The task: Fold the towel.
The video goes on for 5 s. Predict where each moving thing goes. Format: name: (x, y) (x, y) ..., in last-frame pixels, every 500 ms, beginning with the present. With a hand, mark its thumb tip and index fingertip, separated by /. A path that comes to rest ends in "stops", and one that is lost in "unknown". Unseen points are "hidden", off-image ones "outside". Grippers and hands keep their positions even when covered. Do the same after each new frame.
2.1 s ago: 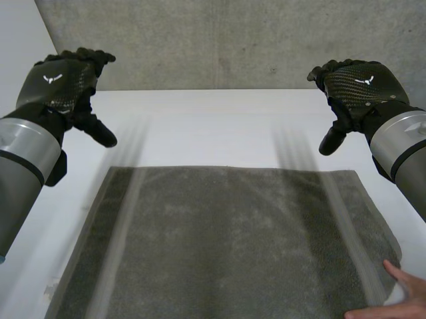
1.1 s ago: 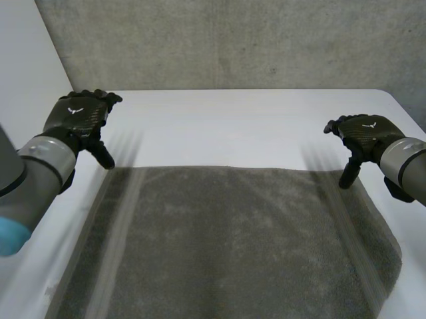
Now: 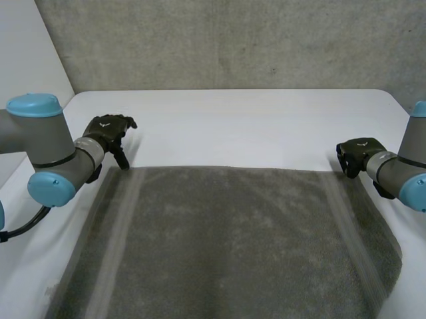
grey towel: (223, 246) (223, 246) (223, 246) (223, 246) (223, 246) (224, 245) (227, 242) (228, 241) (228, 241) (227, 240) (227, 83)
left robot hand: (126, 168)/(136, 127) (125, 168)/(135, 126) (124, 168)/(134, 126) (124, 168)/(134, 126) (124, 168)/(134, 126) (124, 168)/(134, 125) (126, 171)/(135, 130) (120, 182)/(131, 152) (118, 185)/(128, 165) (112, 177)/(119, 166) outside
right robot hand: (351, 177)/(344, 169) (351, 183)/(345, 163) (348, 182)/(344, 169) (348, 185)/(341, 166) (346, 188)/(341, 169) (349, 176)/(344, 163) (348, 156)/(340, 143) (347, 151)/(338, 138) (349, 153)/(338, 140) (348, 155)/(337, 141) outside

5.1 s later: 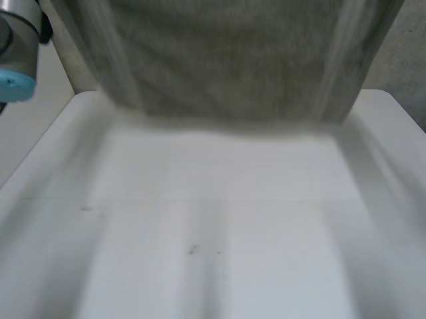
grey towel: (228, 43) (218, 120) (229, 155) (234, 164) (236, 153) (236, 150) (236, 153) (239, 156) (244, 158) (247, 160) (244, 163)
left robot hand: outside (103, 104)/(109, 92) (94, 149)/(100, 138) (101, 149)/(109, 138) (116, 134)/(123, 123) (122, 137)/(128, 113) (123, 143)/(129, 96) (123, 148)/(129, 92) (123, 153)/(130, 96) (125, 157)/(132, 98) (136, 156)/(143, 96)
right robot hand: outside (341, 116)/(334, 104) (376, 161)/(366, 149) (369, 156)/(359, 144) (349, 133)/(343, 120) (346, 140)/(340, 125) (347, 162)/(339, 140) (314, 165)/(303, 143) (257, 156)/(244, 135) (223, 153)/(207, 129) (282, 171)/(263, 126)

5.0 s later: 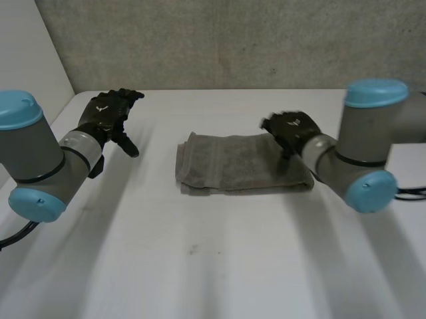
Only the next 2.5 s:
grey towel: (244, 163) (244, 163) (236, 162) (229, 160) (216, 163) (217, 164)
left robot hand: (136, 156)/(143, 96) (138, 156)/(146, 96) (138, 158)/(145, 97) (138, 159)/(145, 99) (170, 158)/(174, 100) (191, 174)/(192, 123)
right robot hand: (282, 171)/(263, 126) (306, 142)/(297, 130) (274, 146)/(262, 131) (241, 149)/(226, 132) (221, 175)/(207, 142) (244, 175)/(232, 129)

